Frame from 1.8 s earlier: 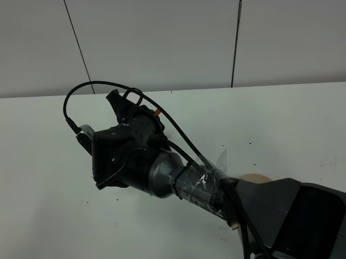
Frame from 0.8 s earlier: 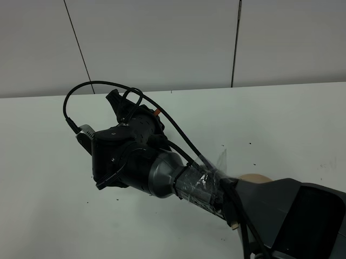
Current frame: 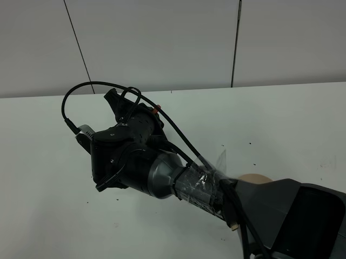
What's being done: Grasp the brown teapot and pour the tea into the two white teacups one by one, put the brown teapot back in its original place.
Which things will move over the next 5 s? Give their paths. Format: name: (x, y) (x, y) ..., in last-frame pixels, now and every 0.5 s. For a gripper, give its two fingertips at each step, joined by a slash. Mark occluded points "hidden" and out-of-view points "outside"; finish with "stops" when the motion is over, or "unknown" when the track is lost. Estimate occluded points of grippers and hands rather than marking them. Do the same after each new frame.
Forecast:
brown teapot: (137, 137) (136, 139) (137, 139) (137, 139) (137, 139) (136, 141) hidden hidden hidden (141, 160) (173, 151)
black robot gripper: (154, 118)/(152, 113) (151, 119)/(150, 114) (152, 118)/(150, 114) (152, 118)/(150, 113) (152, 119)/(150, 114) (152, 122)/(151, 117) (162, 133)/(161, 128) (165, 143)/(164, 138) (167, 152)/(166, 147) (169, 161)/(168, 156) (201, 154)/(200, 148)

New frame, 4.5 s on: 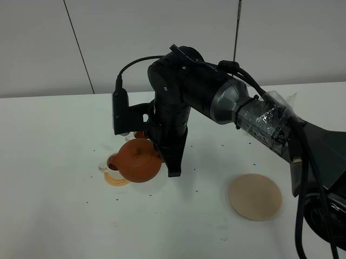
brown teapot: (139, 160) (172, 152) (203, 149) (227, 163) (252, 178) (257, 187) (259, 184) (257, 192) stops
black robot gripper: (168, 161)/(167, 156) (200, 154)/(199, 149) (230, 152)/(229, 147) (255, 169)/(255, 163) (280, 185)/(281, 180) (284, 196)/(285, 191) (286, 194)/(287, 189) (284, 201)/(285, 196) stops

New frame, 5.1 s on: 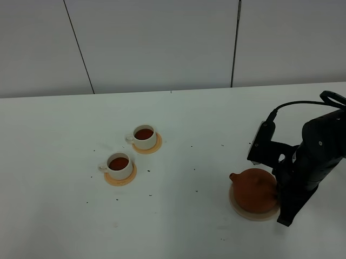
black robot gripper: (283, 200)/(284, 195) (281, 207)/(286, 190) (283, 205)/(289, 185) (289, 197)/(294, 175) (296, 185)/(301, 163) outside outside outside outside outside outside

